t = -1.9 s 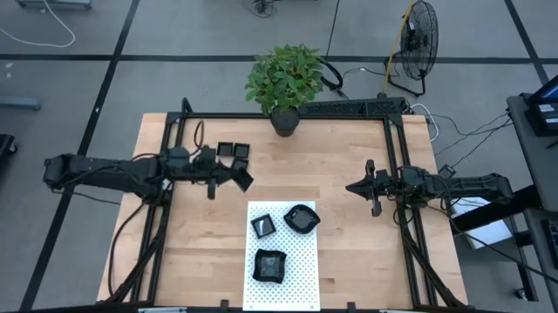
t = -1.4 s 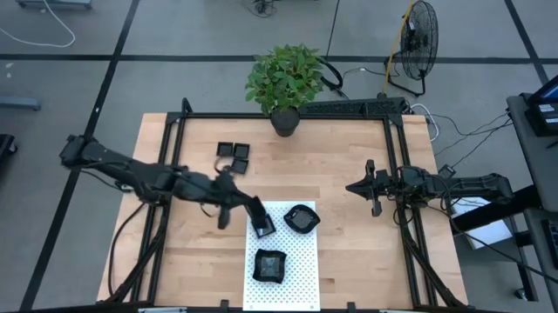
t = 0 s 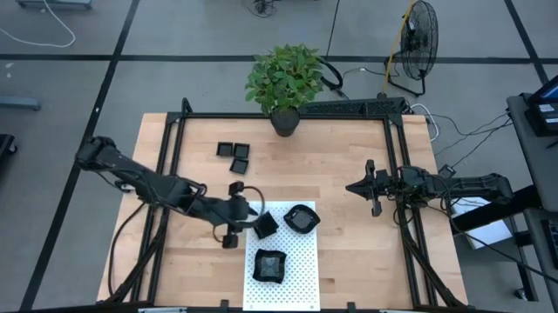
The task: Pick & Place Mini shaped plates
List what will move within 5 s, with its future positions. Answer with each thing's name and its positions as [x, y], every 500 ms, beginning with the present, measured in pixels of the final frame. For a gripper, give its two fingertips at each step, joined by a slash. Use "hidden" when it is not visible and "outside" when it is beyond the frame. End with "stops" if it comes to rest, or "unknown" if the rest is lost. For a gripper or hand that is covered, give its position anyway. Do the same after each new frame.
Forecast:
robot's left gripper: [259, 214]/[259, 223] [264, 207]/[264, 216] [280, 208]/[279, 216] [276, 208]/[276, 216] [273, 213]/[272, 222] [275, 229]/[273, 237] [273, 226]/[272, 234] [256, 215]/[257, 224] [245, 205]/[247, 212] [246, 211]/[248, 218] [251, 213]/[253, 221]

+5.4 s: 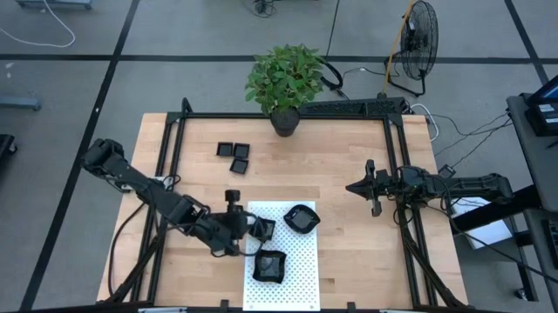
robot's left gripper: [257, 215]/[257, 223] [267, 216]/[263, 224] [268, 208]/[265, 216] [244, 163]/[245, 170] [232, 159]/[235, 163] [230, 158]/[234, 161] [233, 159]/[237, 162] [230, 162]/[235, 165] [230, 162]/[235, 165] [232, 162]/[233, 163] [236, 161]/[236, 161]

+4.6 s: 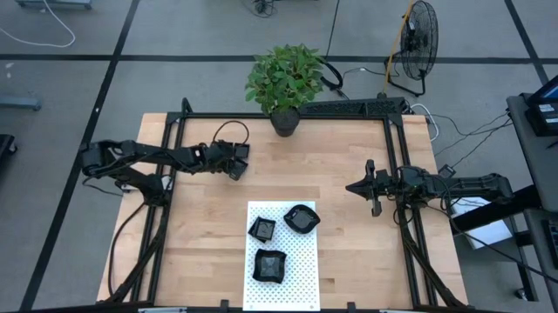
mini black square dish: [239, 166] [243, 167] [247, 189] [252, 209] [257, 218] [262, 226] stops
robot's left gripper: [233, 162]/[233, 162] [237, 161]/[237, 161] [243, 172]/[243, 172] [243, 217]/[243, 217] [254, 217]/[254, 217] [261, 222]/[261, 222] [261, 221]/[260, 223] [262, 216]/[262, 218] [262, 205]/[262, 207] [266, 202]/[266, 204] [266, 207]/[266, 210]

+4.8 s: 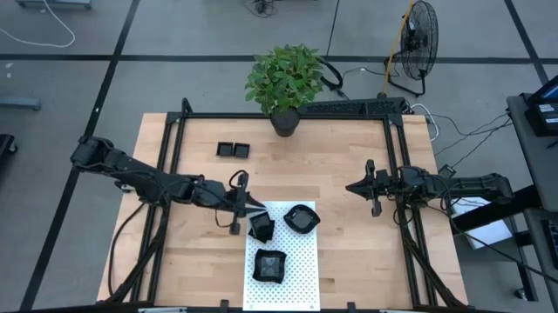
robot's left gripper: [266, 207]/[266, 210] [266, 212]/[266, 214] [268, 211]/[267, 213] [270, 208]/[269, 210] [277, 211]/[277, 214] [277, 216]/[276, 218] [276, 221]/[275, 223] [277, 223]/[276, 225] [270, 224]/[269, 227] [258, 220]/[257, 224] [253, 217]/[253, 231]

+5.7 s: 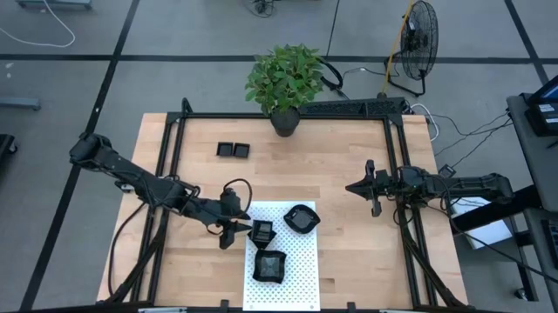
black square plate: [262, 237] [267, 237] [273, 238] [279, 239] stops
mini black square dish: [262, 230] [267, 215] [271, 200] [276, 185] [277, 188] stops
robot's left gripper: [252, 219]/[252, 227] [252, 220]/[253, 228] [256, 220]/[256, 228] [256, 221]/[256, 230] [255, 217]/[253, 226] [254, 157]/[256, 166] [254, 146]/[256, 158] [253, 151]/[254, 161] [261, 161]/[260, 172] [264, 166]/[263, 176] [250, 159]/[250, 160]

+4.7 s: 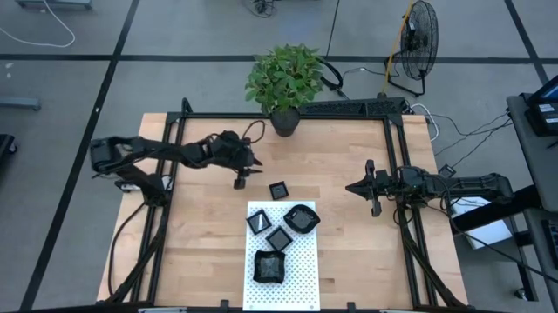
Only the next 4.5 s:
mini black square dish: [278, 190] [278, 190] [278, 190] [278, 190] [278, 190] [278, 190] [278, 190] [282, 188] [287, 186] [291, 192]
robot's left gripper: [263, 165]/[262, 172] [238, 153]/[238, 154] [230, 157]/[230, 158] [230, 157]/[229, 158] [230, 156]/[230, 157] [230, 162]/[230, 164] stops
robot's right gripper: [346, 188]/[346, 188] [346, 188]/[346, 188] [349, 184]/[349, 184] [356, 163]/[356, 162] [312, 157]/[318, 148] [291, 174]/[295, 166] [281, 187]/[284, 178] [284, 186]/[286, 180] [285, 184]/[285, 184] [292, 171]/[292, 171]

